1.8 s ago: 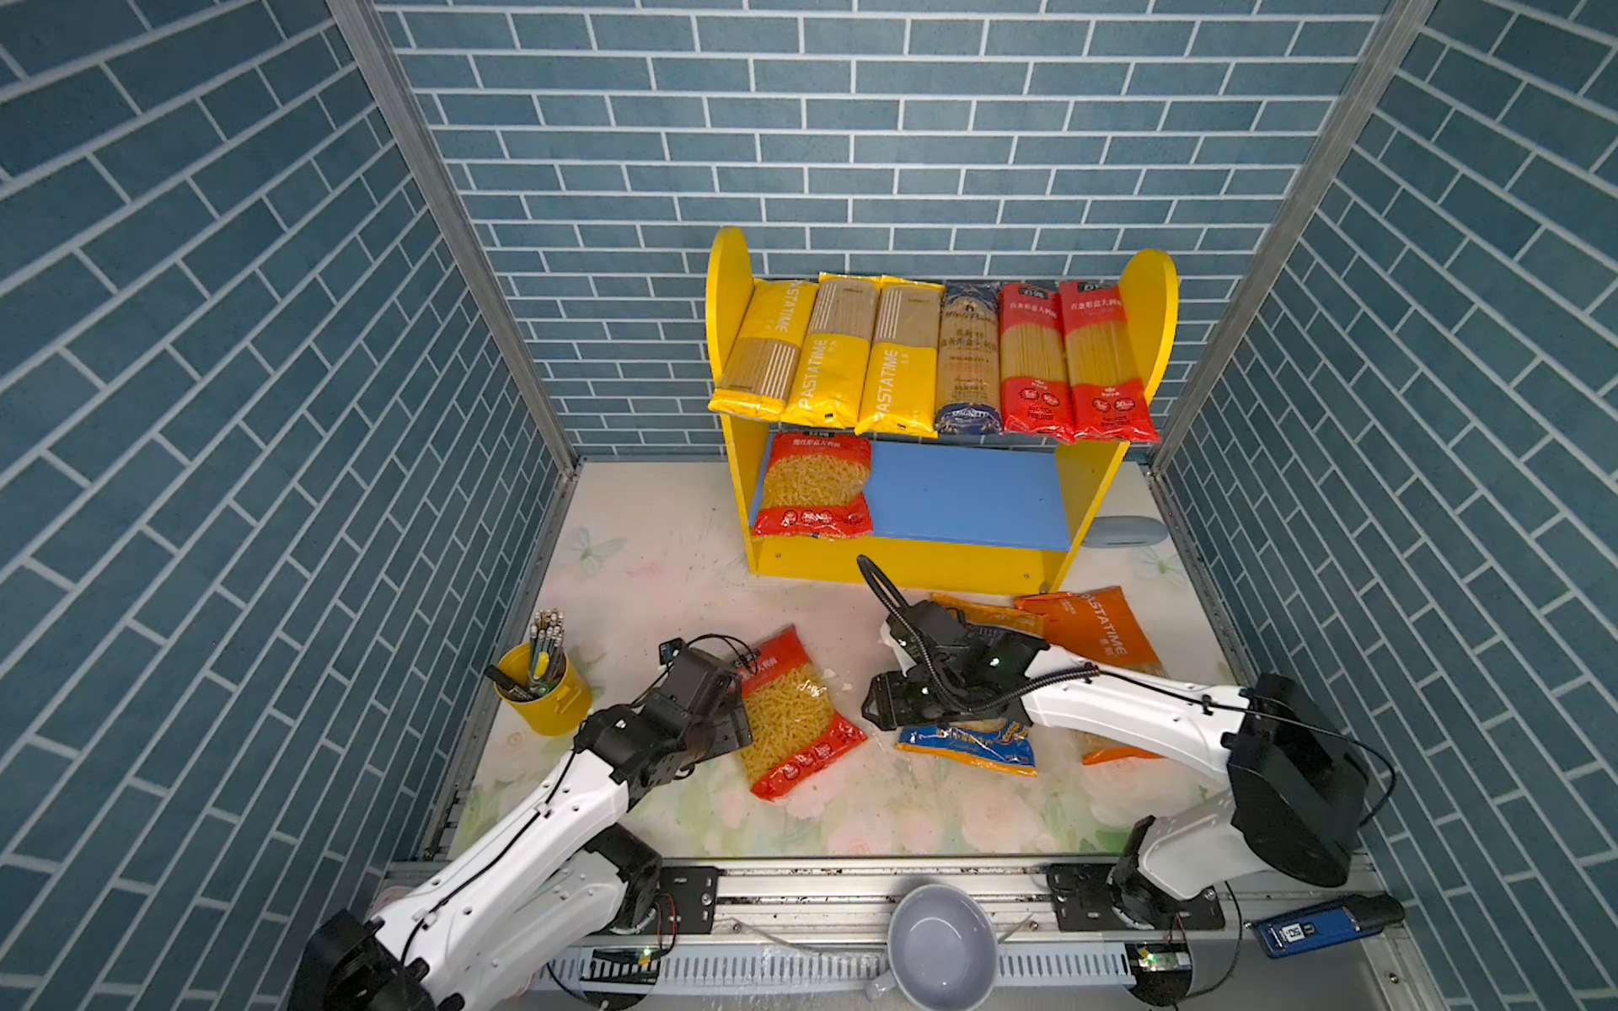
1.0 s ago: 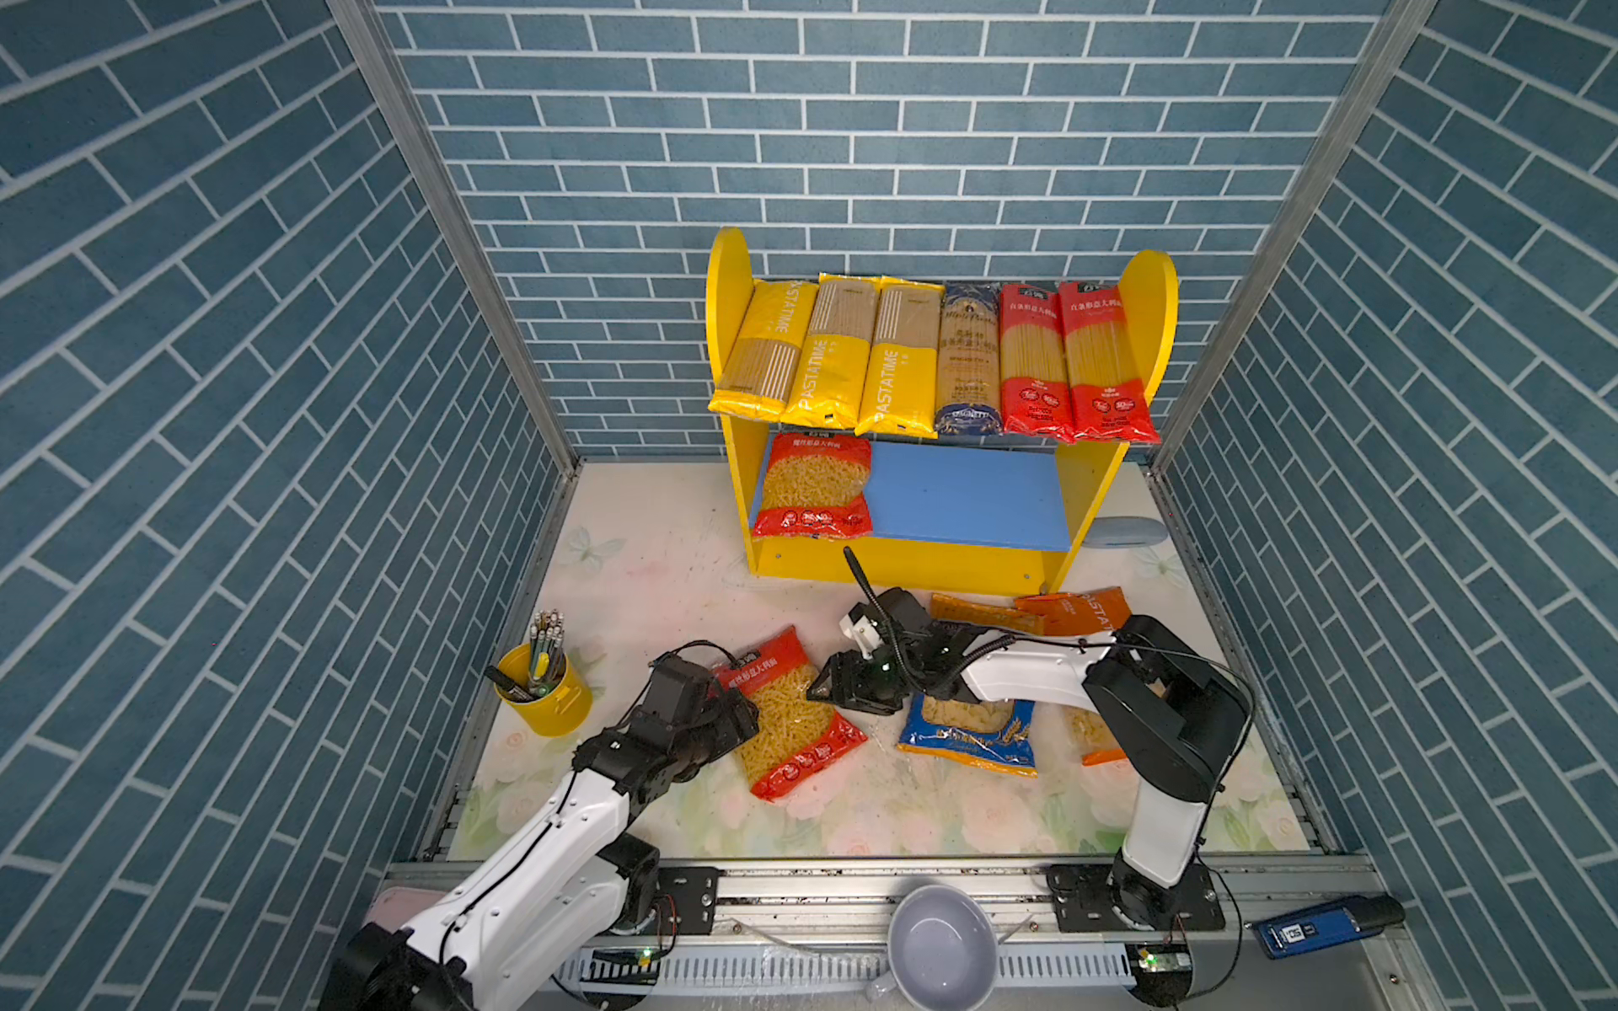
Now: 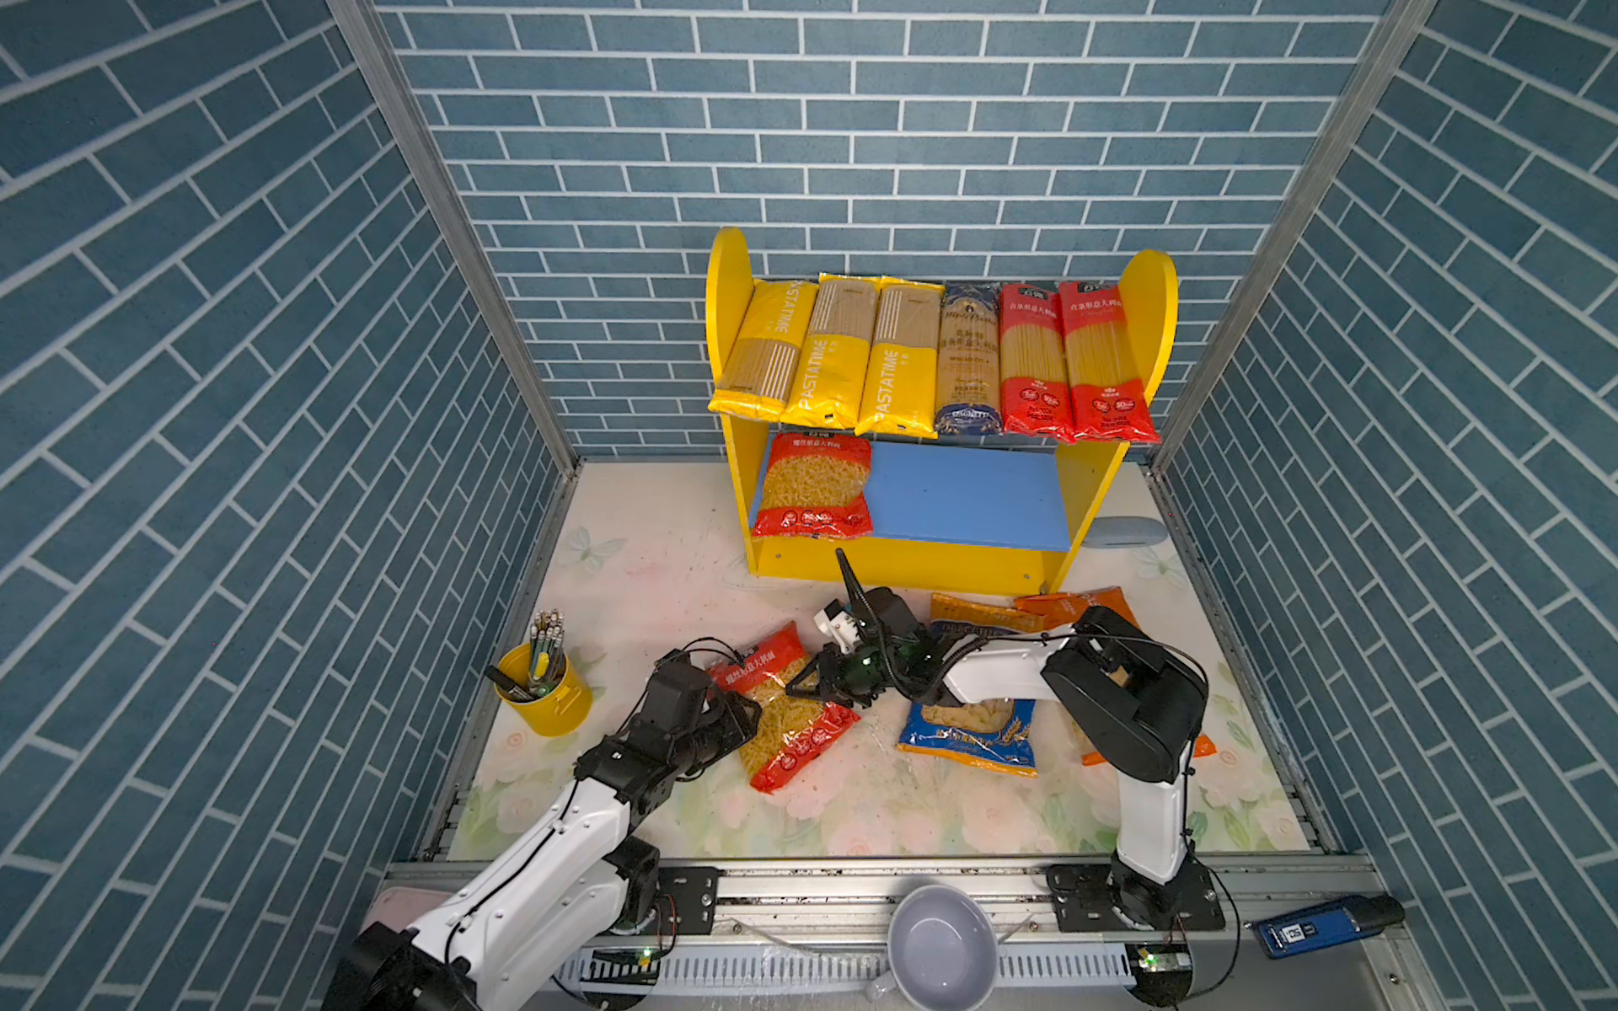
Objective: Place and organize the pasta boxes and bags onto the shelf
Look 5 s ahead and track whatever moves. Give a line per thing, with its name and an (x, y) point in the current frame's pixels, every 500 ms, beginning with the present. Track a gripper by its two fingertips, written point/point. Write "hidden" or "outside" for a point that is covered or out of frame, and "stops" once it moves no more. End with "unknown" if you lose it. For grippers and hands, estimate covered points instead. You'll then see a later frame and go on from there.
red macaroni bag: (784, 708) (817, 708) (878, 652) (939, 582) (945, 541) (937, 526) (927, 508) stops
robot's left gripper: (735, 726)/(761, 710) (734, 696)/(765, 677) (736, 651)/(770, 636) (782, 648)/(818, 638) (786, 631)/(830, 620) (813, 615)/(860, 605) (830, 596)/(876, 586) (825, 614)/(871, 606) (822, 621)/(869, 612) stops
robot's right gripper: (786, 693)/(793, 696) (816, 689)/(820, 691) (880, 637)/(883, 640) (943, 574)/(947, 577) (952, 524)/(955, 527) (949, 517)/(952, 521) (937, 488)/(939, 492) (938, 489)/(950, 511) (953, 542)/(970, 562) (917, 562)/(936, 585) (918, 546)/(936, 569)

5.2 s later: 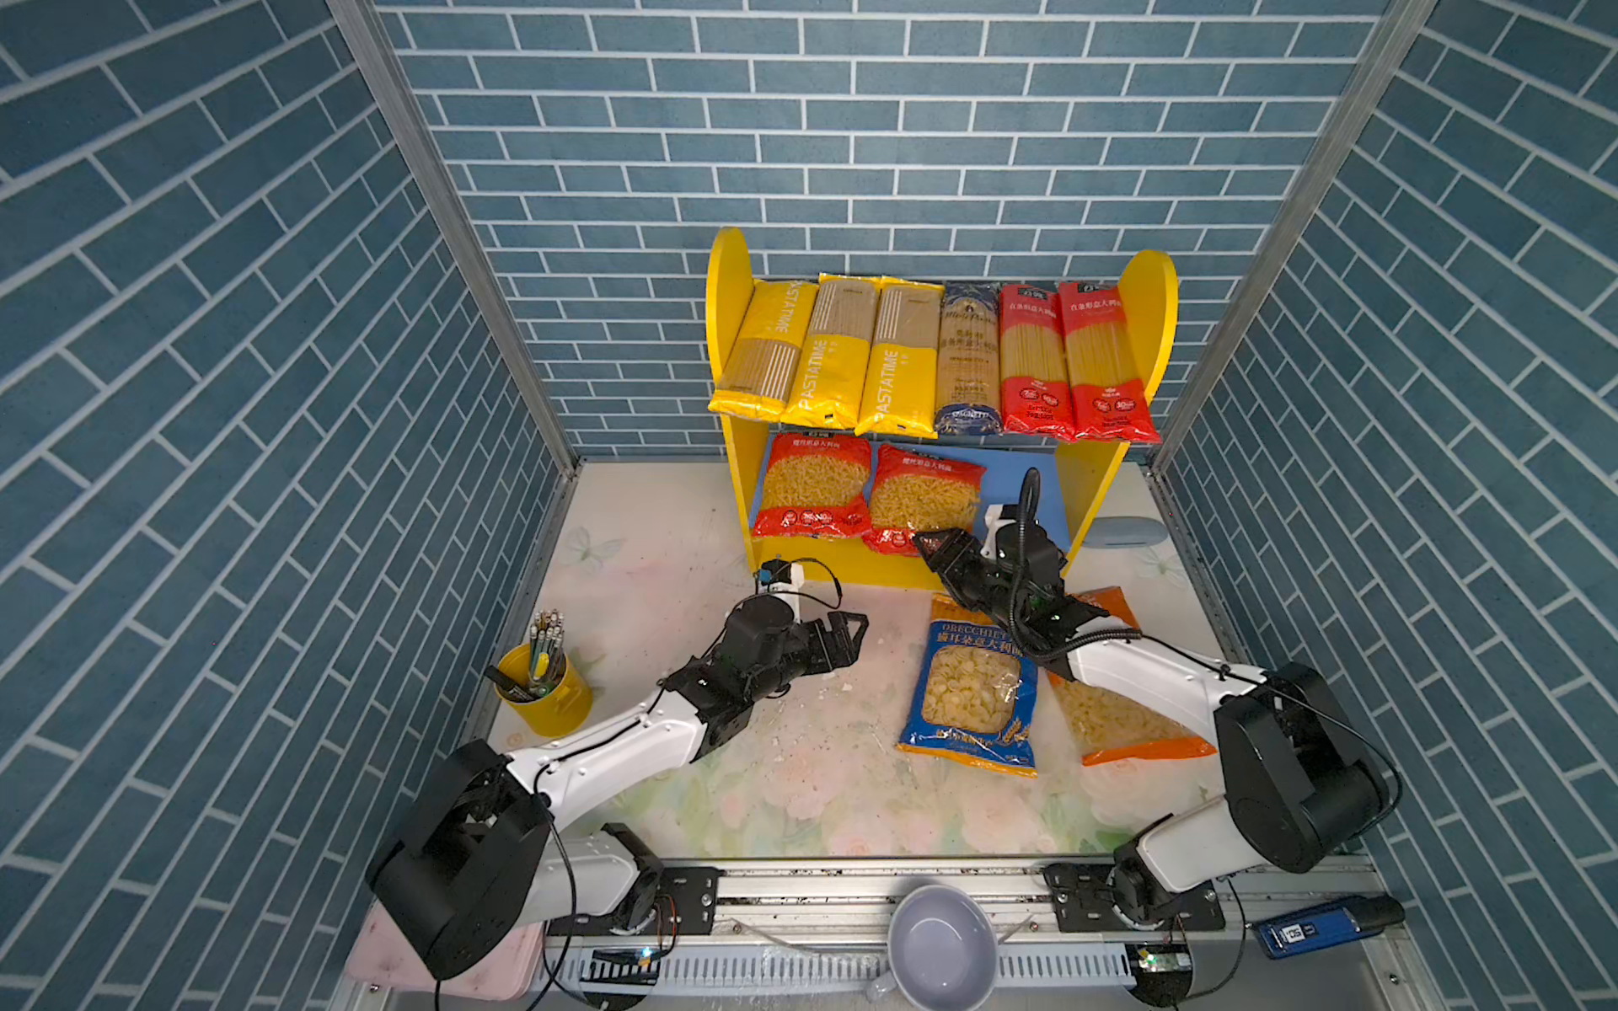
blue pasta bag: (973, 682) (973, 682) (973, 682) (973, 682) (973, 682) (971, 681) (938, 675) (862, 662) stops
robot's left gripper: (820, 629)/(866, 621) (820, 630)/(866, 622) (819, 631)/(865, 624) (820, 632)/(867, 627) (876, 645)/(926, 662) (887, 657)/(938, 679) (875, 651)/(927, 673) (867, 649)/(920, 671) (892, 653)/(942, 680) (901, 658)/(953, 688) (845, 658)/(899, 673)
robot's right gripper: (917, 536)/(935, 559) (913, 512)/(929, 535) (899, 509)/(915, 530) (911, 534)/(930, 554) (977, 626)/(1006, 644) (1016, 694)/(1054, 713) (947, 690)/(967, 695) (879, 669)/(903, 675) (995, 652)/(1022, 664) (1045, 648)/(1072, 666) (1036, 663)/(1065, 680)

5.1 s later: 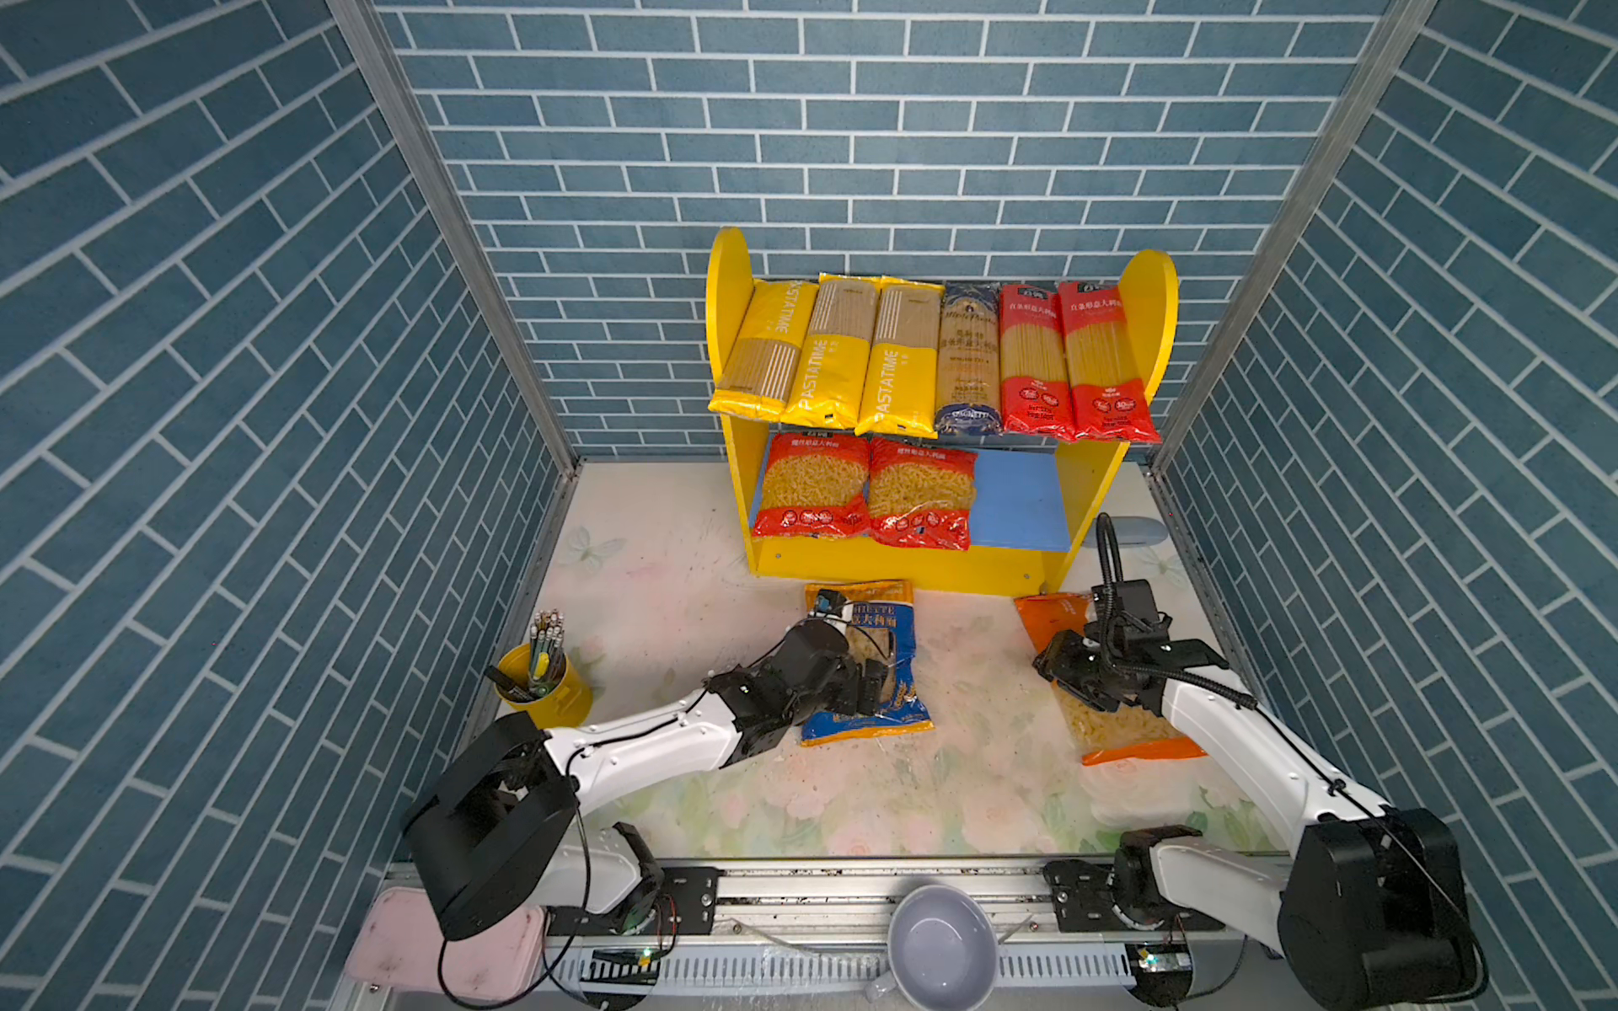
orange pasta bag: (1107, 675) (1105, 674) (1102, 673) (1090, 673) (1042, 679) (993, 684) stops
robot's left gripper: (831, 659)/(885, 671) (781, 662)/(834, 661) (904, 649)/(956, 666) (913, 650)/(964, 664) (929, 645)/(979, 654) (927, 671)/(979, 682) (916, 690)/(967, 702) (905, 667)/(952, 677) stops
robot's right gripper: (1035, 664)/(1063, 682) (1048, 662)/(1078, 681) (1144, 638)/(1170, 666) (1101, 643)/(1120, 666) (1001, 673)/(1024, 691) (1072, 656)/(1098, 680) (1048, 671)/(1079, 701) (1003, 672)/(1034, 706) (982, 648)/(1005, 677) (980, 651)/(1002, 677) (993, 668)/(999, 673)

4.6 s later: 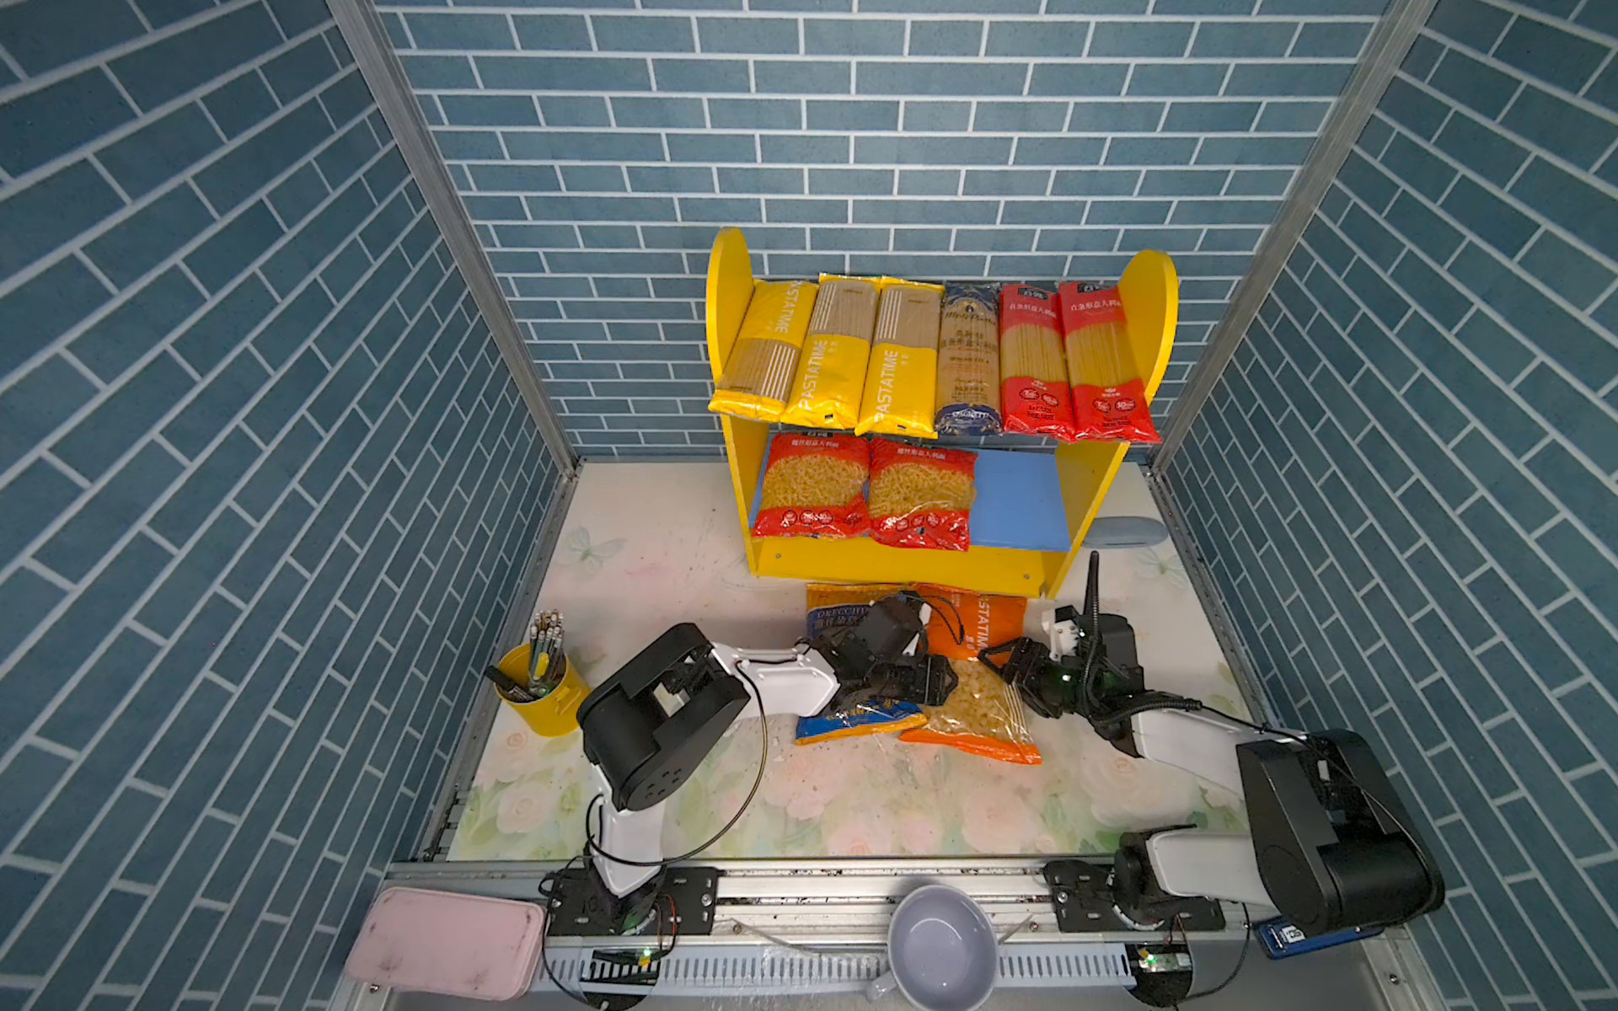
orange pasta bag: (973, 675) (982, 682) (1009, 688) (1036, 657) (1044, 581) (1037, 534) (1033, 525) stops
robot's left gripper: (919, 676)/(957, 682) (916, 656)/(954, 663) (907, 645)/(947, 652) (900, 637)/(943, 639) (923, 607)/(956, 595) (946, 590)/(974, 574) (952, 587)/(982, 572) (974, 575)/(998, 564) (977, 562)/(1003, 552) (966, 585)/(998, 574) (990, 574)/(1020, 564)
robot's right gripper: (979, 657)/(1000, 679) (997, 672)/(1003, 676) (1019, 659)/(1026, 664) (1035, 626)/(1043, 631) (1046, 556)/(1053, 559) (1041, 505)/(1048, 507) (1042, 497)/(1049, 499) (1033, 499)/(1040, 502) (1035, 488)/(1041, 491) (1045, 493)/(1057, 501) (1054, 530)/(1088, 554)

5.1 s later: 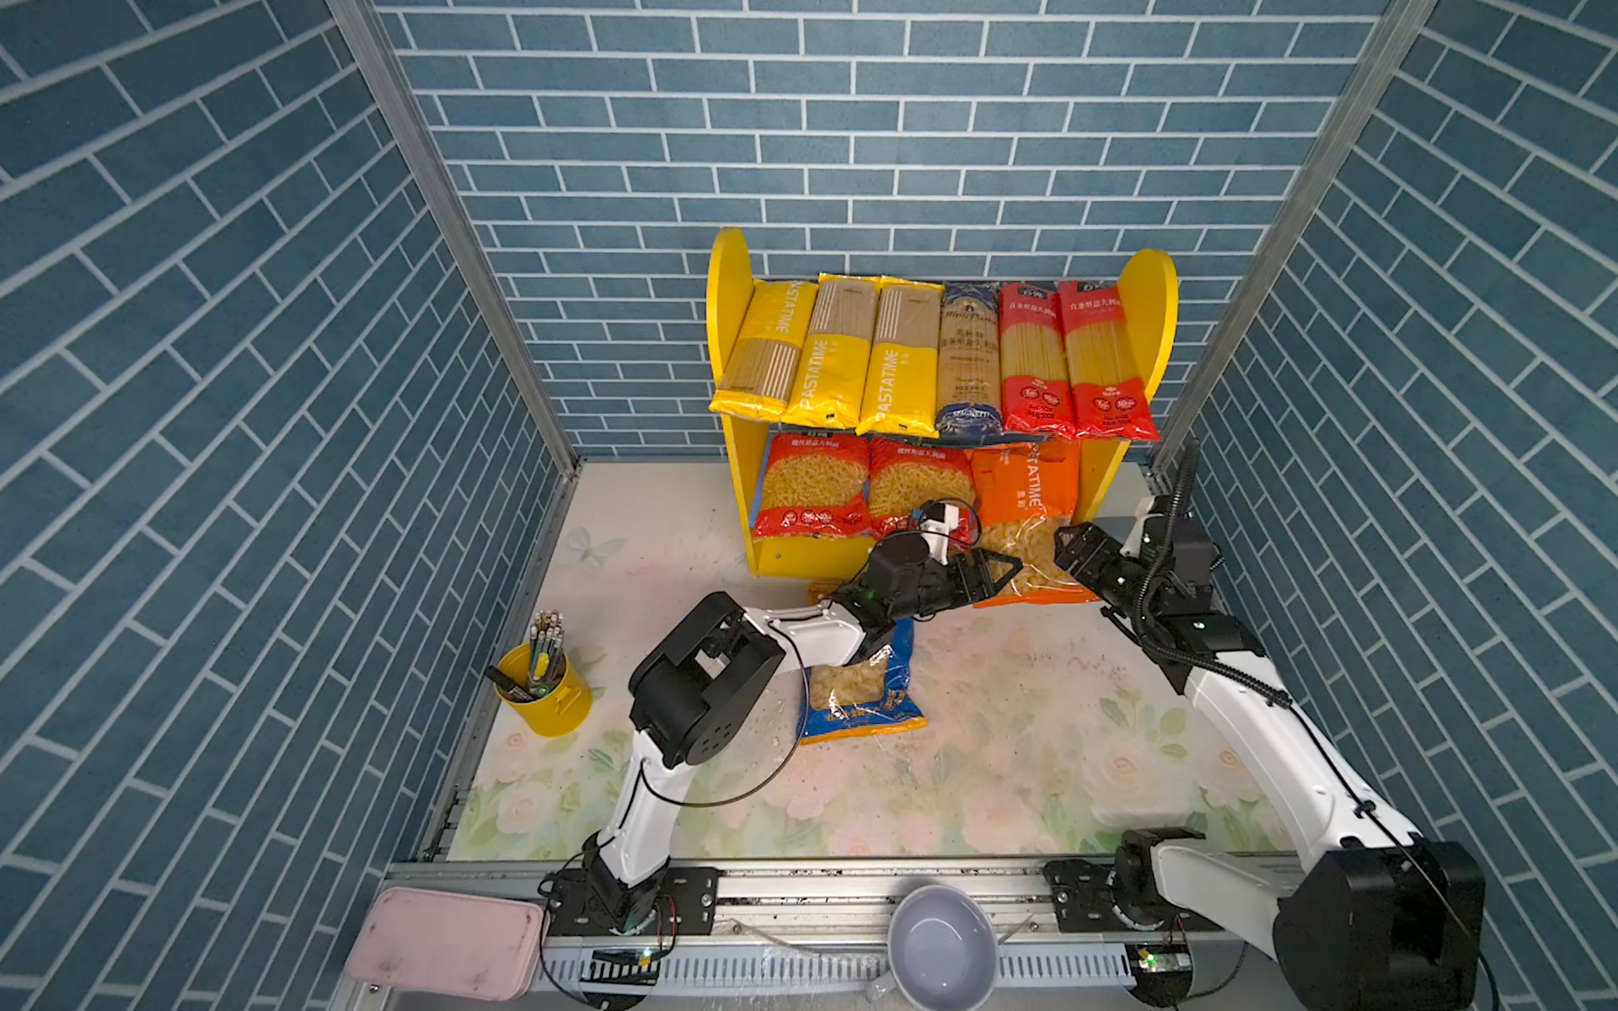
robot's left gripper: (992, 574)/(1021, 564) (996, 575)/(1026, 565) (991, 584)/(1021, 575) (942, 567)/(973, 560) (927, 586)/(959, 579) (893, 596)/(925, 589) (803, 606)/(847, 598) (760, 684)/(807, 671) (786, 687)/(817, 675) (803, 676)/(826, 667) (800, 670)/(823, 660)
robot's right gripper: (1060, 533)/(1100, 562) (1036, 597)/(1075, 627) (1015, 567)/(1038, 587) (1038, 498)/(1050, 515) (1027, 506)/(1033, 521) (1020, 513)/(1025, 535) (1017, 572)/(1027, 596) (917, 674)/(948, 693) (865, 658)/(896, 675) (867, 659)/(881, 667) (877, 653)/(880, 655)

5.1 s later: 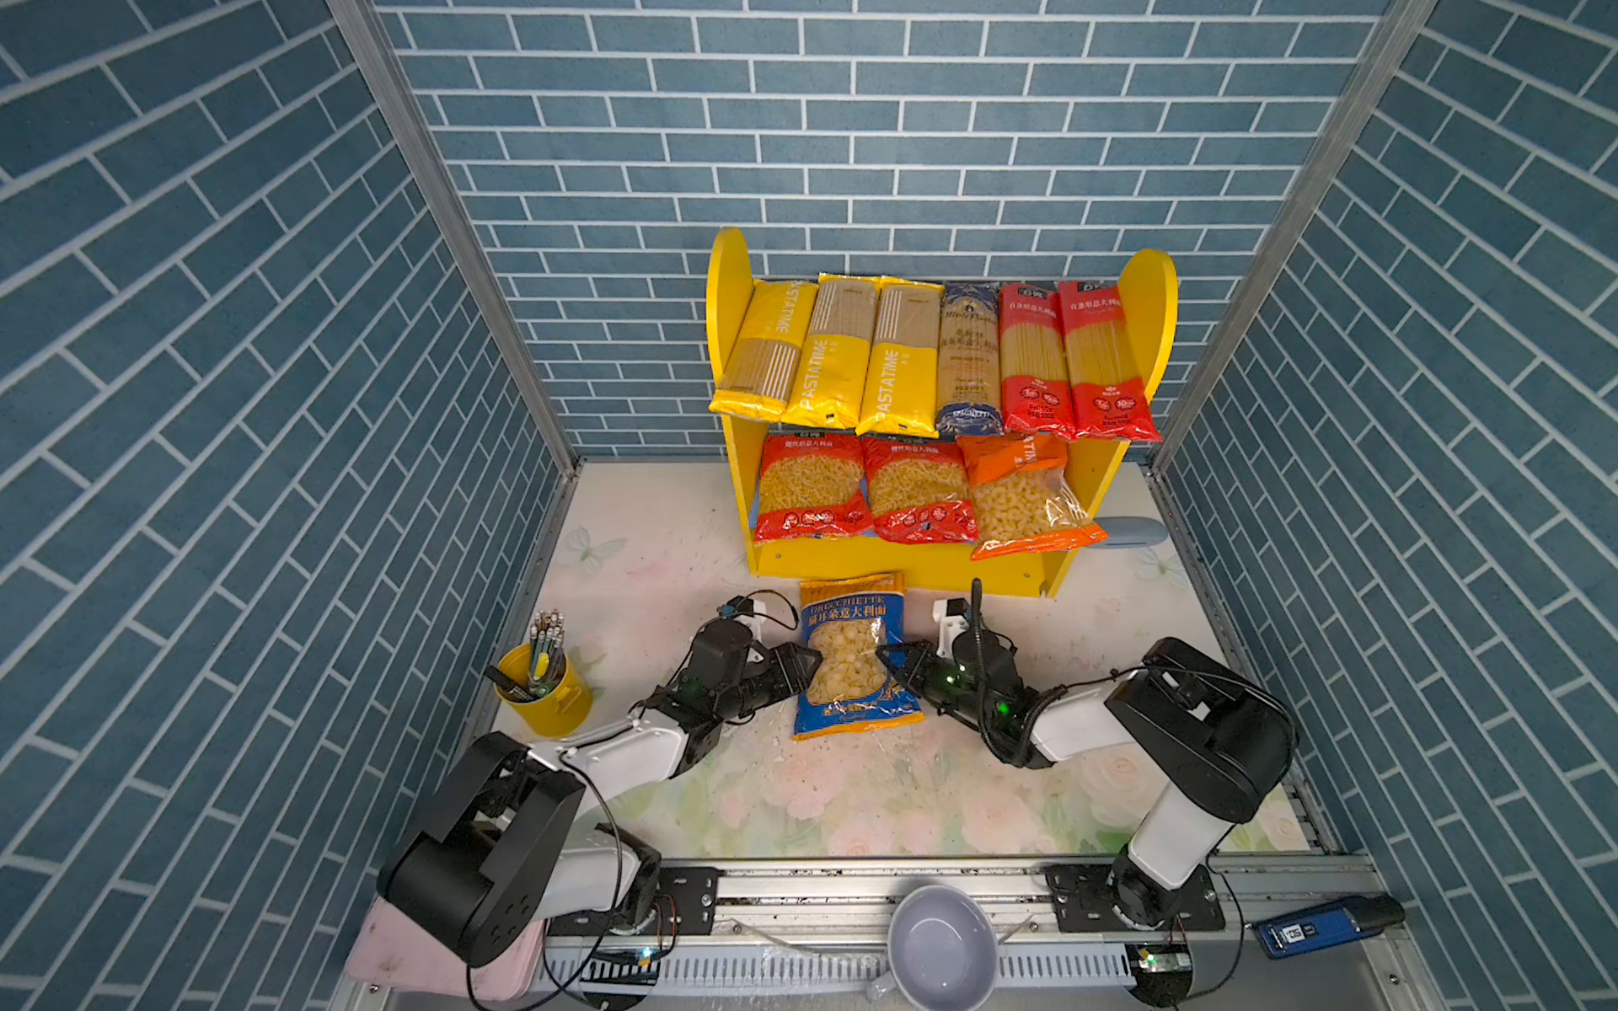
blue pasta bag: (854, 655) (859, 652) (868, 646) (871, 638) (877, 631) (874, 628) (870, 622) (862, 614) (856, 610) (862, 607) (873, 607)
robot's left gripper: (796, 668)/(821, 657) (793, 669)/(823, 646) (802, 665)/(827, 638) (807, 665)/(830, 638) (812, 644)/(836, 620) (806, 638)/(831, 614) (803, 649)/(830, 625) (796, 649)/(827, 627) (796, 646)/(826, 624) (806, 641)/(834, 618) (810, 655)/(836, 630)
robot's right gripper: (878, 651)/(880, 653) (882, 647)/(883, 647) (890, 630)/(890, 630) (887, 622)/(887, 623) (906, 610)/(906, 610) (895, 601)/(895, 601) (891, 593)/(891, 593) (879, 586)/(879, 587) (873, 588)/(873, 588) (873, 590)/(873, 590) (914, 617)/(914, 617)

